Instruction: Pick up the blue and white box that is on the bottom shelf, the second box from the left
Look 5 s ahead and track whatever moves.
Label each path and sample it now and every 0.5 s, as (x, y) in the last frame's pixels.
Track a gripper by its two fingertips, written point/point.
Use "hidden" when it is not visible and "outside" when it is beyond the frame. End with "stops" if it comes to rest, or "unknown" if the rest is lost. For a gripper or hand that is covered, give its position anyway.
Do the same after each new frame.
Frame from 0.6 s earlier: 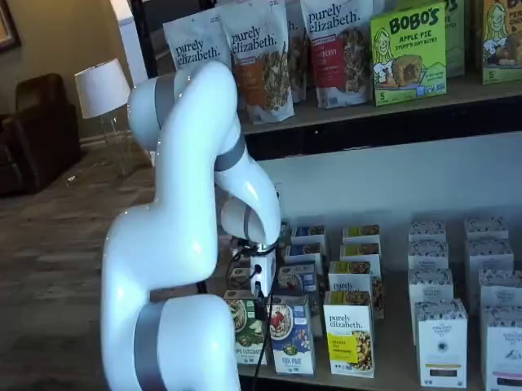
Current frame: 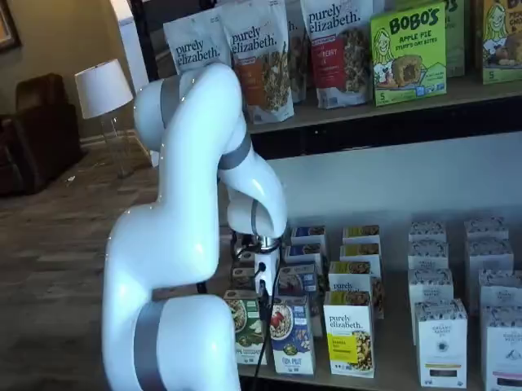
gripper: (266, 317)/(273, 294) (269, 317)/(276, 292) (271, 313)/(277, 289) (274, 310)/(280, 286) (275, 309)/(281, 285) (279, 311)/(285, 287) (281, 315)/(286, 291) (282, 319)/(288, 296) (283, 323)/(289, 300) stops

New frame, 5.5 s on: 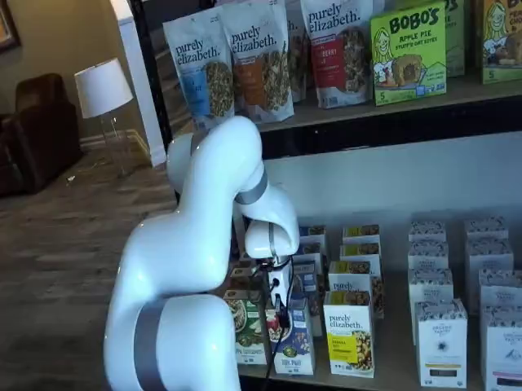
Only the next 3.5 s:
blue and white Flax Plus box: (291, 335) (290, 335) (289, 335) (287, 335) (285, 337) (283, 339) (281, 340) (279, 341)
gripper: (285, 322)/(288, 306) (282, 324)/(286, 308) (281, 325)/(284, 310) (279, 324)/(282, 310) (277, 326)/(280, 311) (274, 329)/(278, 314) (267, 331)/(272, 315) (269, 330)/(273, 313)

